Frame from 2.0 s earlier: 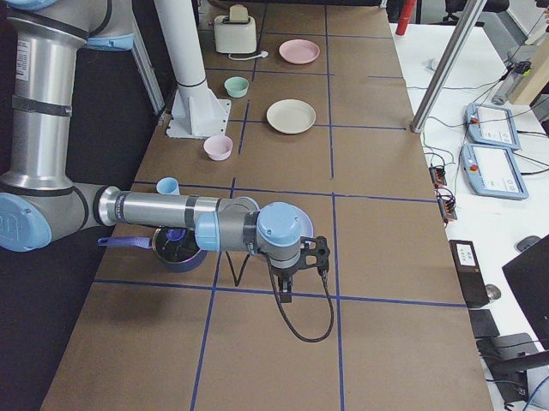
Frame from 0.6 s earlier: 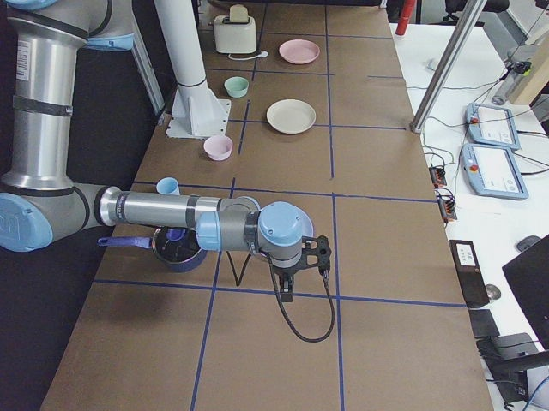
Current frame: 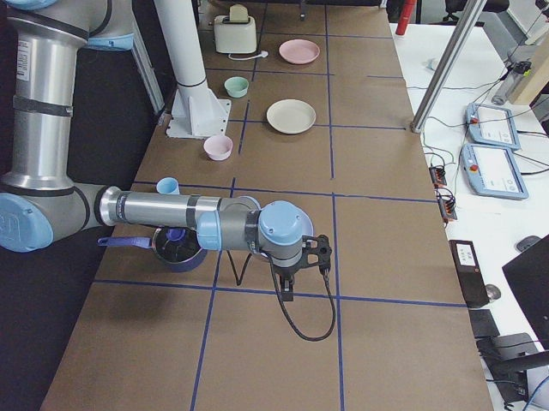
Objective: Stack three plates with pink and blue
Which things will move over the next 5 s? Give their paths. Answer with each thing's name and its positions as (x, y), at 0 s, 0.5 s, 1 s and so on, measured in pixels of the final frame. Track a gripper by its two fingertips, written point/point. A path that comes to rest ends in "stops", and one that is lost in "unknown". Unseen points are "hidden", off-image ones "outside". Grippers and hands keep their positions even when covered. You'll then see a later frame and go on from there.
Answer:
pink plate: (299, 51) (299, 51) (299, 51) (299, 51) (301, 51) (306, 48) (310, 47) (305, 70) (299, 93) (294, 112) (291, 115)
robot's left gripper: (301, 20)/(301, 25) (298, 35)/(299, 41) (295, 41)/(296, 48) (295, 45)/(295, 50) (292, 48)/(292, 49) (295, 37)/(295, 37) (302, 39)/(302, 39) (290, 75)/(290, 76) (285, 90)/(286, 91) (285, 94)/(286, 95) (281, 89)/(287, 92)
robot's right gripper: (288, 262)/(289, 293) (288, 261)/(289, 292) (288, 261)/(289, 292) (289, 260)/(290, 292) (290, 259)/(291, 290) (291, 254)/(292, 285) (296, 251)/(298, 283) (297, 247)/(298, 278) (297, 244)/(297, 275) (299, 239)/(299, 268) (296, 236)/(295, 263)

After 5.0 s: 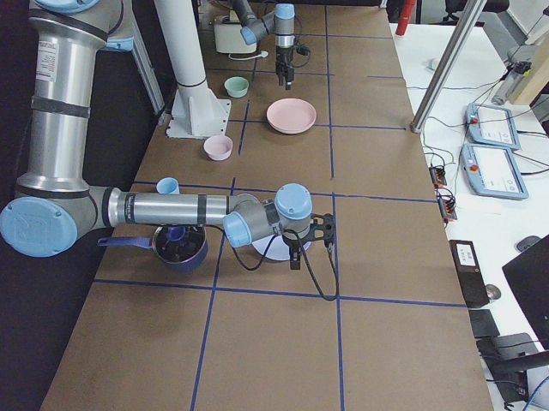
blue plate: (281, 231) (281, 231) (281, 231) (282, 230) (284, 227) (291, 215) (306, 185) (329, 140) (322, 115) (302, 105) (296, 109)
robot's left gripper: (281, 90)/(287, 93) (284, 81)/(292, 85) (286, 77)/(294, 80) (288, 73)/(296, 76) (290, 70)/(298, 73) (302, 58)/(308, 63) (315, 32)/(319, 39) (313, 21)/(314, 28) (311, 19)/(312, 26) (311, 15)/(310, 23) (311, 14)/(310, 22)
robot's right gripper: (296, 236)/(296, 263) (288, 243)/(286, 269) (282, 249)/(280, 273) (280, 252)/(279, 271) (282, 259)/(282, 262) (291, 242)/(291, 243) (313, 204)/(313, 205) (330, 152)/(330, 153) (310, 122)/(310, 123) (294, 119)/(294, 120) (292, 113)/(290, 123)

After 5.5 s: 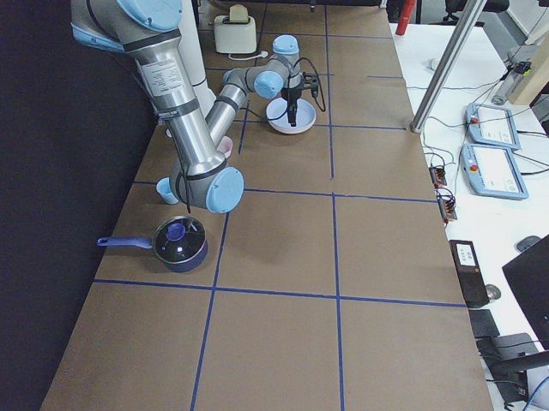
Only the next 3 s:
robot's left gripper: (311, 10)/(310, 16) (310, 1)/(309, 7) (307, 0)/(305, 6) stops
robot's right gripper: (296, 111)/(295, 127) (310, 139)/(315, 157) (316, 189)/(323, 212) (309, 221)/(312, 248) (302, 255)/(302, 286) (302, 271)/(303, 302) (304, 272)/(305, 304)

